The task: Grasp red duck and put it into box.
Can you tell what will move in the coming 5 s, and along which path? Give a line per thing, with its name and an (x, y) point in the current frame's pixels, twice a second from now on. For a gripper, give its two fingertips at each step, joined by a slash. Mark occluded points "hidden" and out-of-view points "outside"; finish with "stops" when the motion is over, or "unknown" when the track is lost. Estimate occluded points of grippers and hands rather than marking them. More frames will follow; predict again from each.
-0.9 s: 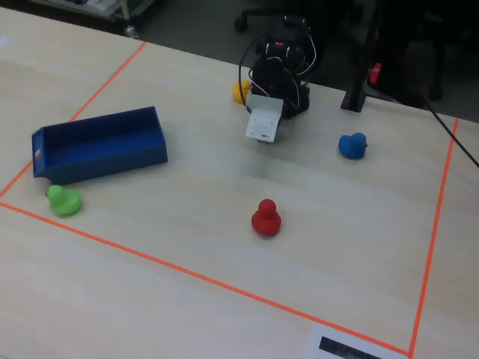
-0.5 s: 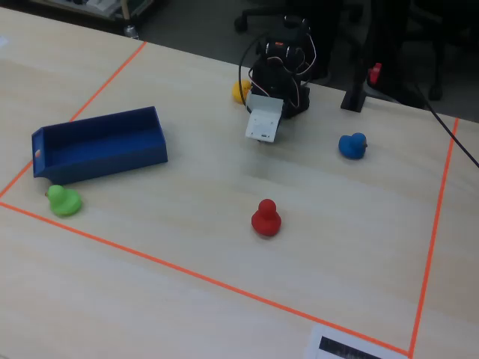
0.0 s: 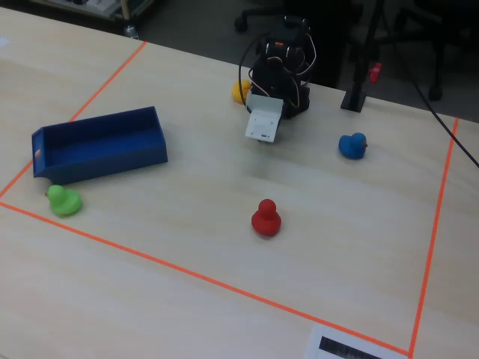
red duck: (266, 219) (266, 219) (266, 219) (266, 219) (266, 219) (266, 219) (266, 219) (266, 219) (266, 219) (251, 214) (198, 183)
black gripper: (259, 141)/(265, 142) (259, 141)/(265, 142) (259, 141)/(265, 142) (259, 141)/(265, 142) (254, 151)/(264, 153) (273, 174)/(309, 172) (259, 210)/(296, 209) (243, 215)/(279, 217) (250, 215)/(284, 217) (240, 208)/(263, 212) (191, 177)/(207, 182)

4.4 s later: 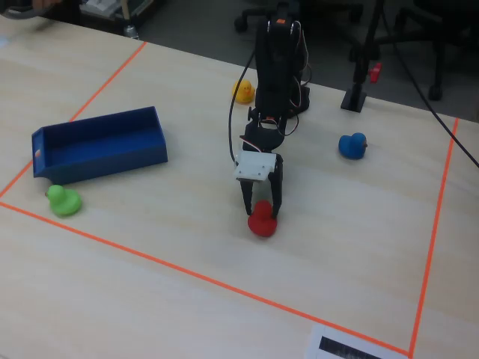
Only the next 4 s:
red duck: (262, 220) (209, 189) (156, 158) (103, 127) (108, 144) (110, 151) stops
black gripper: (249, 215)/(274, 218) (201, 183)/(218, 188) (152, 152)/(162, 159) (104, 120)/(106, 129) (103, 133)/(106, 147) (121, 120)/(124, 130) (199, 113)/(204, 116) (259, 132)/(266, 132) (259, 138)/(266, 138)

